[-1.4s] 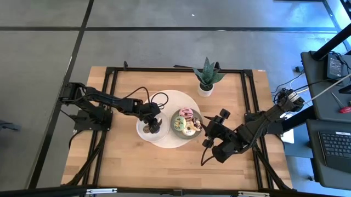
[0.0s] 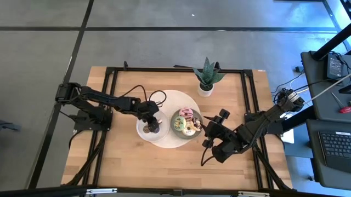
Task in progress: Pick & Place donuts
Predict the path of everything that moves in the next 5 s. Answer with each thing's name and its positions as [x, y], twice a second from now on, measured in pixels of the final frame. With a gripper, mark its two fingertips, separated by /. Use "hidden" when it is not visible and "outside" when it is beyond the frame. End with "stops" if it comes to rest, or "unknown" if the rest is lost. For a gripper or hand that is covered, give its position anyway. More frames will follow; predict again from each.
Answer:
robot's left gripper: [157, 121]/[158, 123] [155, 119]/[156, 121] [154, 116]/[156, 118] [154, 114]/[155, 116] [154, 109]/[155, 112] [152, 106]/[152, 109] [150, 111]/[149, 113] [144, 107]/[144, 110] [142, 103]/[142, 105] [142, 98]/[142, 101] [138, 97]/[138, 100]
robot's right gripper: [201, 123]/[204, 117] [201, 123]/[204, 117] [201, 123]/[204, 117] [201, 123]/[204, 117] [203, 119]/[206, 113] [206, 120]/[209, 114] [208, 121]/[209, 116] [214, 118]/[214, 112] [218, 116]/[218, 110] [221, 109]/[223, 103] [224, 100]/[228, 95]

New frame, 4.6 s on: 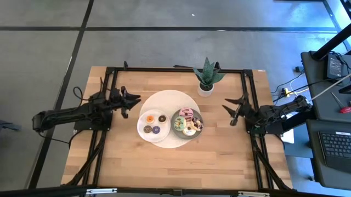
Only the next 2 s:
robot's right gripper: [222, 106]/[224, 100] [224, 100]/[228, 95] [224, 100]/[228, 95] [224, 100]/[227, 95] [221, 119]/[221, 113]

